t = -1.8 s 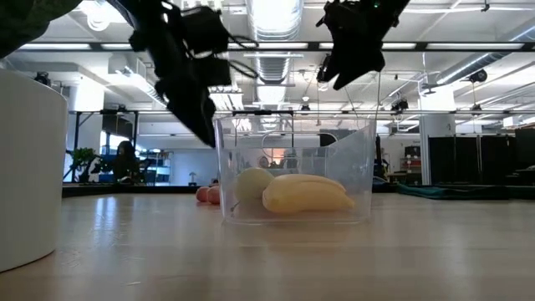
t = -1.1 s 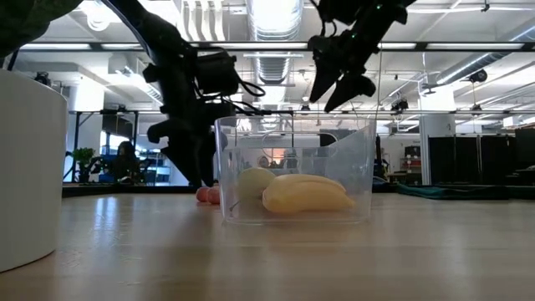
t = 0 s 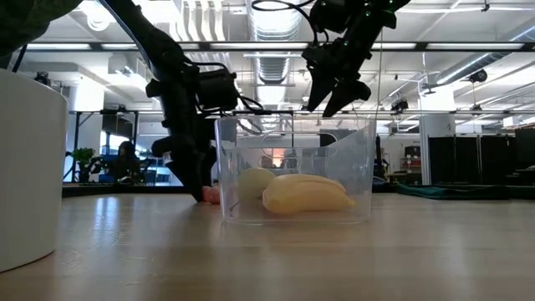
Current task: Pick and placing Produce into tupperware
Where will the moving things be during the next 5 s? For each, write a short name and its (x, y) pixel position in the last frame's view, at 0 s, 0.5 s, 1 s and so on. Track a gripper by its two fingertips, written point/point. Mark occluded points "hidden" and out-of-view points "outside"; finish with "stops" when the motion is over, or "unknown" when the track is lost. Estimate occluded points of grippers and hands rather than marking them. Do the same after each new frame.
small pink fruit: (209, 194) (209, 194) (209, 194) (211, 189) (226, 146) (256, 107) (272, 106) hidden hidden hidden hidden
robot's left gripper: (207, 201)/(200, 202) (205, 200)/(199, 201) (203, 201)/(201, 201) (203, 200)/(200, 201) (217, 162)/(214, 161) (256, 115)/(252, 113) (269, 129)/(265, 120) (239, 127)/(234, 118) (191, 157)/(183, 154) (179, 147)/(173, 144) (176, 145)/(173, 141)
robot's right gripper: (310, 112)/(323, 120) (307, 136)/(320, 143) (309, 135)/(322, 142) (306, 138)/(320, 146) (308, 142)/(323, 151) (319, 147)/(333, 154) (321, 144)/(335, 152) (320, 143)/(333, 152) (304, 135)/(318, 146) (277, 160)/(294, 171) (272, 181)/(290, 188)

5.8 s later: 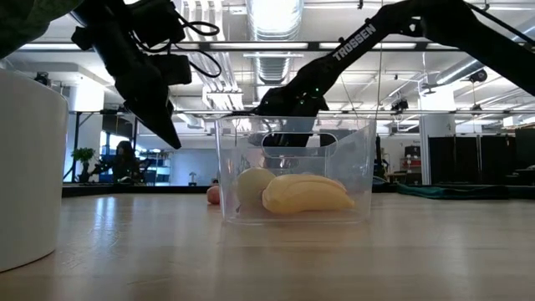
robot's left gripper: (179, 146)/(176, 143) (179, 147)/(176, 144) (177, 148)/(174, 146) (177, 148)/(175, 145) (179, 147)/(179, 143) (179, 147)/(179, 143) (170, 157)/(169, 154) (168, 159)/(167, 157) (169, 159)/(168, 156) (169, 159)/(169, 156) (175, 155)/(175, 152)
robot's right gripper: (267, 188)/(281, 193) (268, 188)/(277, 192) (271, 189)/(278, 192) (284, 123)/(289, 129) (270, 115)/(276, 127) (282, 156)/(292, 165) (269, 177)/(280, 184) (265, 191)/(277, 197) (265, 196)/(274, 199) (269, 194)/(273, 196) (264, 86)/(267, 93)

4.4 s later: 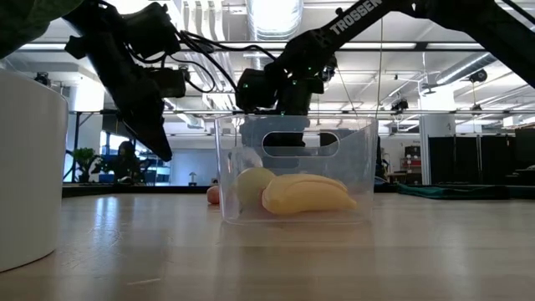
robot's left gripper: (169, 159)/(168, 156) (175, 155)/(176, 152) (176, 154)/(178, 150) (173, 156)/(177, 150) (176, 154)/(180, 148) (178, 154)/(182, 147) (176, 155)/(180, 149) (174, 158)/(175, 154) stops
robot's right gripper: (268, 197)/(273, 199) (257, 113)/(260, 118) (293, 59)/(292, 69) (290, 107)/(292, 119) (283, 139)/(294, 143) (275, 174)/(281, 174) (277, 184)/(281, 185) (273, 189)/(278, 190) (273, 190)/(277, 190) (276, 194)/(278, 194) (274, 146)/(276, 148)

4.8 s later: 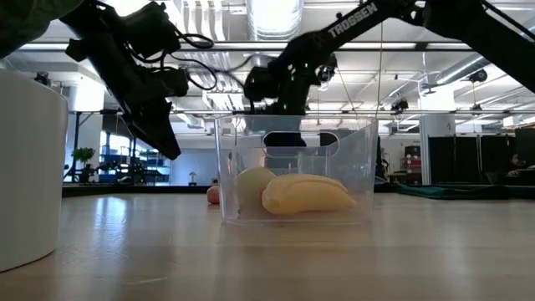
small reddish fruit: (216, 195) (216, 195) (216, 195) (216, 195) (216, 195) (216, 195) (217, 195) (219, 187) (232, 149) (250, 128) (255, 143)
round red fruit: hidden (288, 105) (295, 84) (292, 175) stops
robot's left gripper: (175, 157)/(177, 154) (180, 154)/(183, 151) (185, 150)/(189, 147) (181, 154)/(190, 146) (197, 157)/(190, 156) (215, 191)/(207, 194) (218, 198)/(212, 201) (217, 198)/(214, 199) (233, 144)/(232, 143) (255, 128)/(251, 127) (261, 148)/(257, 142)
robot's right gripper: (269, 175)/(272, 176) (288, 106)/(289, 111) (298, 80)/(299, 92) (292, 87)/(300, 101) (293, 68)/(307, 78) (298, 63)/(313, 72) (301, 68)/(315, 76) (301, 69)/(315, 77) (301, 69)/(315, 77) (302, 73)/(317, 80) (305, 76)/(316, 81)

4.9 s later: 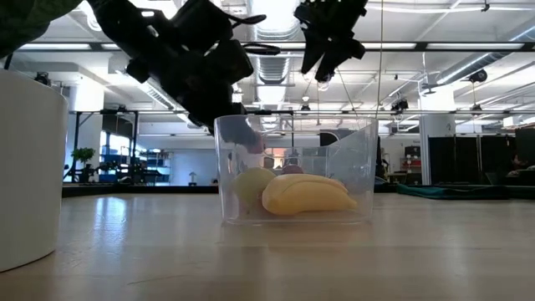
small reddish fruit: (255, 143) hidden hidden hidden hidden hidden hidden hidden hidden hidden (245, 196)
robot's left gripper: (257, 147)/(253, 143) (256, 133)/(259, 130) (198, 134)/(203, 128) (178, 130)/(186, 119) (196, 99)/(202, 85) (194, 90)/(198, 78) (199, 104)/(203, 91) (196, 116)/(199, 104) (192, 123)/(194, 115) stops
robot's right gripper: (304, 75)/(316, 80) (323, 108)/(330, 113) (307, 124)/(316, 128) (300, 134)/(310, 142) (298, 146)/(308, 153) (290, 142)/(301, 149) (295, 155)/(305, 161) (283, 178)/(291, 183) (274, 187)/(282, 187) (264, 187)/(272, 188) (274, 177)/(284, 182)

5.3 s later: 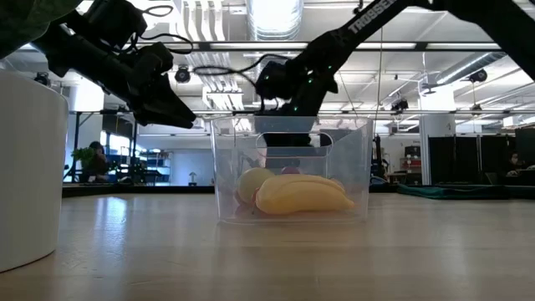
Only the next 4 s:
robot's left gripper: (192, 124)/(194, 118) (192, 125)/(194, 119) (190, 127)/(192, 121) (190, 128)/(192, 122) (190, 127)/(192, 121) (190, 126)/(192, 120) (190, 127)/(192, 120) (191, 126)/(192, 117) (216, 147)/(215, 145)
robot's right gripper: (266, 177)/(276, 183) (255, 190)/(264, 193) (266, 196)/(273, 196) (271, 197)/(275, 197) (272, 161)/(276, 164) (297, 105)/(301, 111) (297, 101)/(301, 111) (289, 92)/(304, 110) (298, 90)/(314, 101)

